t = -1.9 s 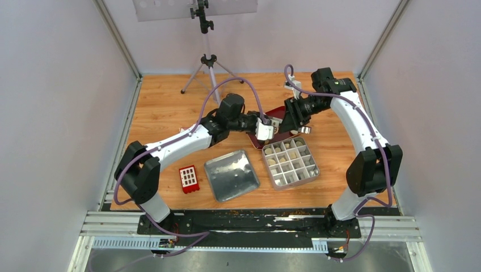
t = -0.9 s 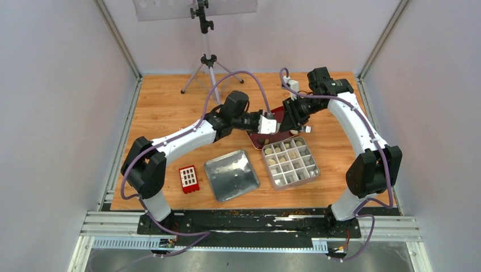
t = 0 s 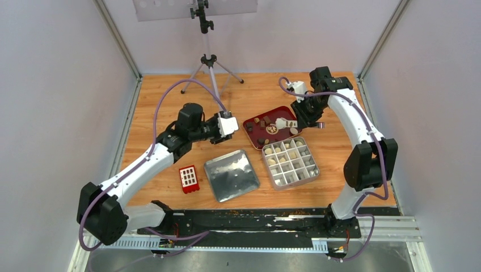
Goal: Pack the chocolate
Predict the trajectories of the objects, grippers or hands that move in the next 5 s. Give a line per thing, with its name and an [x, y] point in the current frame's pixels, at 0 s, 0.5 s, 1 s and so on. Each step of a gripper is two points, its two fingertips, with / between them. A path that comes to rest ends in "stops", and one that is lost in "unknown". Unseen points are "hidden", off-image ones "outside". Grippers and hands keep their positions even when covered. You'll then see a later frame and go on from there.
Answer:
metal tongs with white tips: [301, 124] [304, 125] [308, 127] [310, 128] [318, 133] [322, 153] [322, 148] [314, 135] [291, 118] [282, 116] [283, 119]
white chocolate: [294, 131] [294, 131] [294, 131] [294, 130] [296, 131] [301, 152] stops
robot's left gripper: [231, 122]/[234, 133] [230, 127]/[233, 138] [230, 129]/[233, 140] [229, 131]/[233, 142] [230, 132]/[233, 143] [229, 133]/[232, 143] [228, 134]/[231, 144] [227, 134]/[231, 144] [218, 132]/[224, 144] [213, 133]/[219, 144] [213, 134]/[219, 145]
robot's right gripper: [299, 128]/[303, 125] [306, 129]/[310, 125] [308, 131]/[313, 126] [310, 131]/[313, 127] [319, 138]/[322, 134] [323, 157]/[326, 153] [322, 154]/[328, 148] [318, 135]/[322, 131] [291, 119]/[295, 115] [283, 120]/[288, 115] [285, 122]/[290, 117]

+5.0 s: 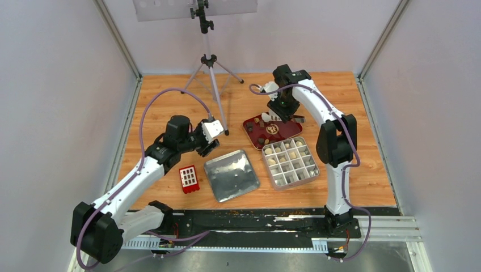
metal tongs with white tips: [283, 119] [285, 121] [289, 132] [295, 146] [301, 160] [298, 154] [290, 135] [287, 130] [284, 129] [288, 124] [296, 131]
brown square chocolate: [267, 119] [267, 119] [269, 131] [271, 147] [274, 163] [275, 169] stops
robot's right gripper: [285, 122]/[290, 117] [287, 125]/[290, 122] [298, 127]/[301, 122] [305, 167]/[306, 162] [306, 168]/[307, 163] [305, 166]/[306, 160] [295, 140]/[297, 134] [283, 129]/[288, 123] [282, 130]/[286, 127] [290, 127]/[293, 124] [298, 134]/[301, 130]

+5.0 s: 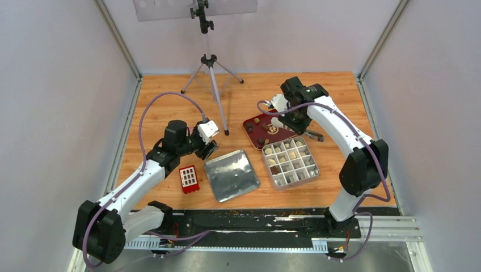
metal tongs with white tips: [297, 131] [286, 126] [284, 128] [288, 130] [302, 139] [315, 158] [312, 164] [311, 162] [306, 147] [289, 128] [276, 118]
light brown chocolate: [264, 125] [264, 125] [264, 125] [267, 124] [277, 133] [286, 155] [284, 163] [285, 166] stops
robot's right gripper: [299, 134]/[302, 130] [288, 129]/[291, 124] [286, 133]/[290, 127] [288, 133]/[290, 130] [308, 140]/[310, 137] [319, 164]/[320, 161] [317, 170]/[319, 165] [315, 168]/[318, 162] [309, 151]/[311, 147] [286, 121]/[288, 117] [279, 122]/[283, 116]

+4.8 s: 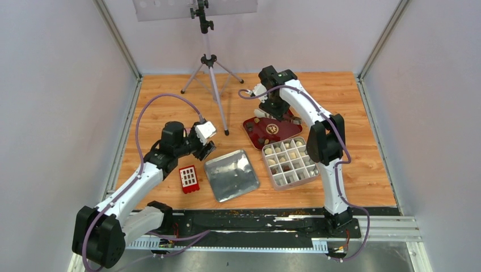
metal tongs with white tips: [277, 117] [274, 120] [274, 125] [278, 127] [287, 126] [323, 159] [327, 149] [330, 137] [332, 126] [319, 127] [299, 128]
square tin with white dividers: [290, 162] [290, 162] [290, 162] [290, 162] [290, 162] [290, 162] [290, 162] [290, 162] [293, 162] [310, 160] [314, 160]
brown square chocolate: [275, 170] [275, 170] [275, 170] [275, 170] [275, 170] [275, 170] [275, 170] [275, 170] [278, 169] [294, 165] [297, 164]
light brown chocolate: [286, 168] [286, 168] [286, 168] [286, 168] [286, 168] [286, 168] [286, 168] [286, 168] [288, 167] [304, 164] [308, 163]
round caramel-brown chocolate: [256, 120] [256, 120] [256, 120] [258, 121] [265, 118] [294, 153] [296, 158] [296, 161] [299, 164] hidden hidden
robot's left gripper: [208, 136]/[216, 148] [207, 137]/[215, 148] [206, 137]/[214, 148] [206, 137]/[214, 148] [206, 138]/[215, 149] [208, 137]/[216, 147] [209, 137]/[217, 147] [228, 150]/[231, 163] [267, 158]/[265, 171] [287, 152]/[287, 164] [228, 126]/[233, 140]
robot's right gripper: [280, 121]/[284, 115] [277, 123]/[281, 117] [278, 129]/[282, 124] [280, 130]/[282, 127] [291, 128]/[293, 125] [326, 162]/[328, 159] [328, 169]/[331, 162] [326, 152]/[328, 147] [334, 130]/[338, 126] [333, 131]/[337, 127] [303, 131]/[305, 126]

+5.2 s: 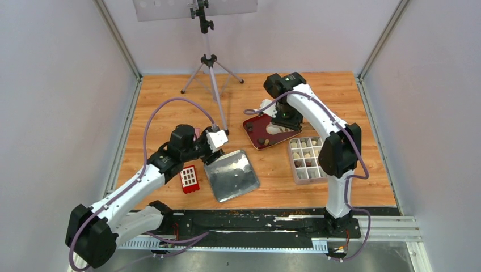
metal tongs with white tips: [291, 128] [286, 133] [284, 136] [284, 138] [283, 136] [283, 134] [284, 132] [285, 130] [282, 130] [278, 129] [291, 134]
oval brown chocolate: [267, 141] [267, 141] [267, 142] [265, 142] [264, 141] [264, 137] [262, 135] [259, 132] [258, 131] [258, 130] [272, 135]
robot's right gripper: [299, 131]/[300, 125] [292, 134]/[293, 128] [291, 139]/[293, 133] [291, 141]/[292, 135] [290, 139]/[291, 133] [290, 138]/[291, 133] [298, 136]/[299, 132] [291, 133]/[293, 128] [286, 132]/[287, 126] [284, 132]/[285, 131] [287, 127]/[287, 124]

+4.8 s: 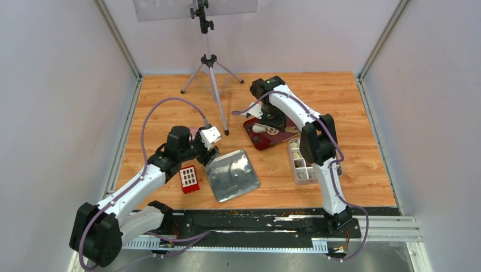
metal tongs with white tips: [277, 129] [309, 141] [341, 152] [356, 158] [351, 153] [330, 132] [282, 128] [278, 132] [274, 134] [273, 131] [309, 150]
oval brown chocolate: [257, 130] [289, 141] [321, 151] [337, 157] [333, 158] [332, 161] hidden hidden hidden hidden [332, 161]
dark chocolate: [256, 139] [256, 139] [256, 139] [256, 139] [256, 139] [256, 139] [256, 139] [256, 139] [255, 140] [254, 138] [285, 155]
robot's left gripper: [212, 142]/[219, 154] [213, 143]/[220, 154] [214, 143]/[221, 154] [214, 142]/[221, 153] [214, 142]/[221, 153] [213, 143]/[221, 154] [207, 144]/[214, 155] [201, 145]/[209, 156] [201, 145]/[209, 156] [202, 144]/[210, 155] [206, 143]/[213, 154]
robot's right gripper: [284, 131]/[285, 129] [298, 130]/[299, 128] [358, 159]/[359, 156] [370, 163]/[371, 161] [365, 161]/[368, 155] [337, 130]/[339, 126] [291, 128]/[291, 122] [286, 130]/[285, 124] [282, 132]/[281, 127] [282, 129]/[282, 126] [318, 149]/[318, 146]

